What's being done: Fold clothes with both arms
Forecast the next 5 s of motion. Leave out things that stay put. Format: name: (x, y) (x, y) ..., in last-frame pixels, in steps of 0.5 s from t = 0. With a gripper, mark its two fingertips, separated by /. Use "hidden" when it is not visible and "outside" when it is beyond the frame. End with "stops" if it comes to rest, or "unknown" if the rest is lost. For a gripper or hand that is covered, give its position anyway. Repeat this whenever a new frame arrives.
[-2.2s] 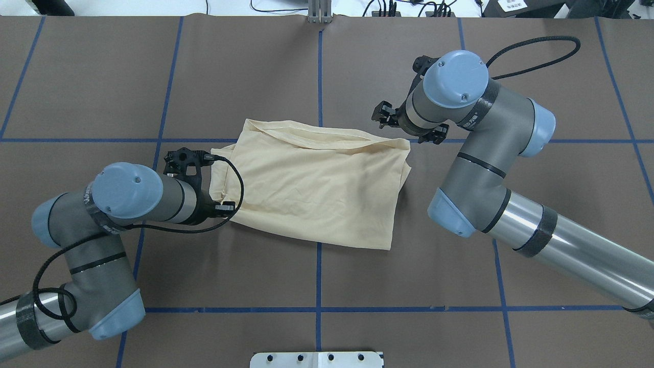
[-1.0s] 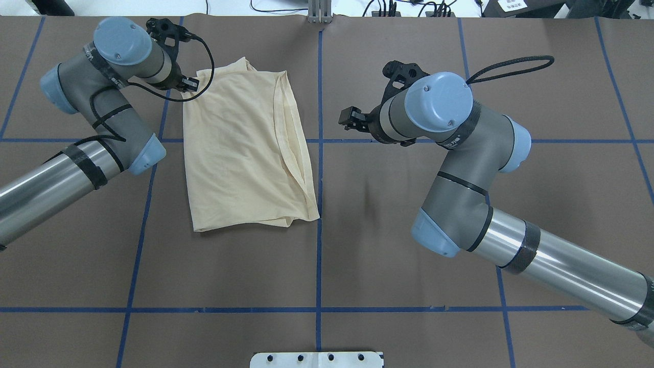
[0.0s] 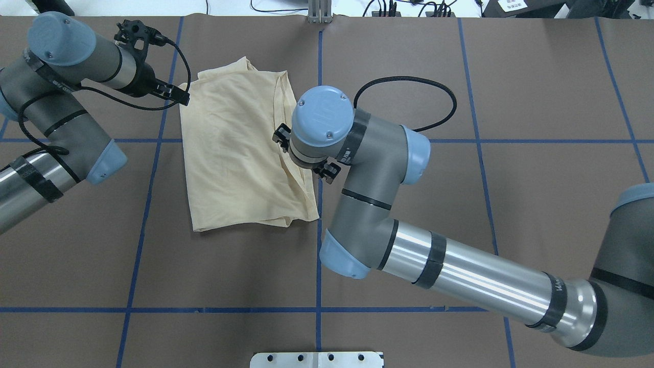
cream cloth garment: (245, 149) (245, 149) (245, 149) (245, 149) (245, 149) (244, 150) (245, 150) (266, 172) (275, 184) stops
robot's left gripper: (156, 91)/(188, 103) (154, 92)/(186, 103) (154, 92)/(185, 104) (152, 94)/(183, 106) (152, 94)/(183, 106) (152, 94)/(184, 105) (164, 117)/(196, 123) (192, 203)/(225, 204) (220, 270)/(253, 261) (233, 276)/(248, 271) (234, 278)/(249, 273)
robot's right gripper: (289, 151)/(320, 174) (278, 179)/(300, 201) (282, 195)/(300, 214) (287, 200)/(303, 218) (292, 210)/(295, 214) (286, 209)/(288, 210) (309, 212)/(310, 214) (330, 234)/(331, 236) (332, 243)/(334, 245) stops

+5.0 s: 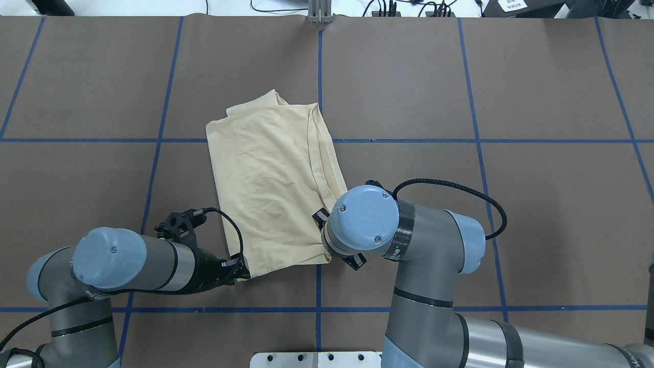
cream cloth garment: (275, 184) (275, 184) (275, 184) (275, 184) (284, 195) (294, 209) (304, 227) (303, 213) (302, 198) (300, 191) (298, 185)
robot's left gripper: (234, 279)/(249, 273) (237, 285)/(252, 279) (237, 284)/(254, 278) (237, 280)/(253, 274) (249, 275)/(250, 275) (256, 281)/(257, 281) (261, 297)/(262, 297) (267, 246)/(268, 246) (250, 184)/(251, 184) (243, 158)/(245, 158) (236, 153)/(243, 152)
robot's right gripper: (332, 243)/(334, 245) (333, 243)/(334, 245) (333, 243)/(334, 245) (332, 243)/(334, 245) (333, 243)/(334, 245) (343, 272)/(345, 275) (354, 293)/(356, 296) (348, 246)/(350, 248) (330, 184)/(332, 186) (329, 150)/(331, 152) (332, 132)/(347, 144)

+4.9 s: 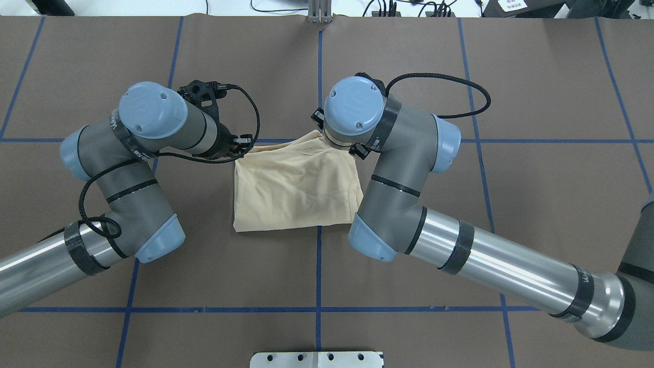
robot's left gripper: (238, 155)/(241, 154) (216, 143)/(240, 144) (138, 129)/(173, 140) (13, 89)/(46, 112) outside outside outside outside outside stops
robot's right gripper: (333, 137)/(343, 145) (337, 112)/(369, 135) (411, 127)/(448, 144) (553, 146)/(594, 149) outside outside outside outside stops

